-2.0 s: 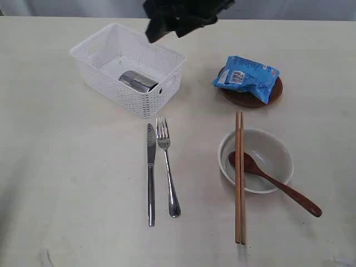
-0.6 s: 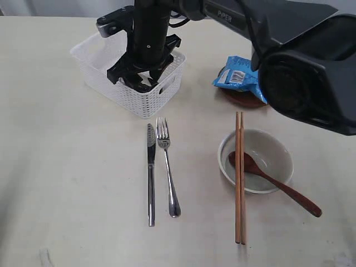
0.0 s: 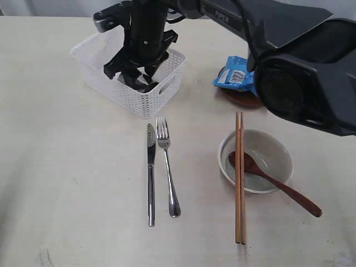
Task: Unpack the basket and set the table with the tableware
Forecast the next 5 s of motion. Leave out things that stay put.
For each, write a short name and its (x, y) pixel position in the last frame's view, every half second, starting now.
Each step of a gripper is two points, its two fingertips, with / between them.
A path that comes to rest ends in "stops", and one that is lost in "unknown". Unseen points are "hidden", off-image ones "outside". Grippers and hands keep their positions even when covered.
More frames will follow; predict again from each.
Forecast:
stainless steel cup: (138, 84) (146, 78) (147, 82) (143, 64) (139, 45) (173, 52) (199, 67) (195, 83) (169, 79) (161, 70) (176, 71)
white plastic basket: (129, 70) (129, 70) (129, 70) (129, 70) (129, 70) (129, 70) (129, 70) (126, 69) (109, 62) (96, 56) (96, 56)
robot's right gripper: (127, 88)/(147, 76) (123, 78)/(150, 61) (135, 92)/(159, 76) (131, 79)/(156, 62) (124, 58)/(150, 42) (144, 47)/(174, 27) (195, 74)/(225, 58) (177, 92)/(205, 81) (154, 80)/(183, 74) (139, 79)/(168, 76) (158, 61)/(188, 52)

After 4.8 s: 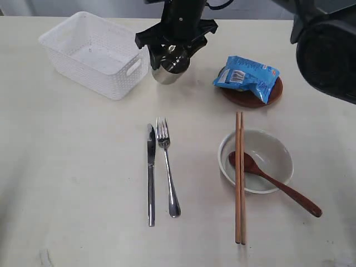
stainless steel cup: (171, 65) (184, 81) (195, 93) (193, 93) (188, 89) (183, 83) stops
robot's right gripper: (152, 68)/(181, 62) (176, 86)/(205, 75) (176, 99)/(205, 88) (175, 97)/(203, 87) (171, 96)/(202, 84) (165, 78)/(197, 67) (208, 58)/(232, 50) (269, 29)/(301, 21) (318, 42)/(343, 37) outside outside

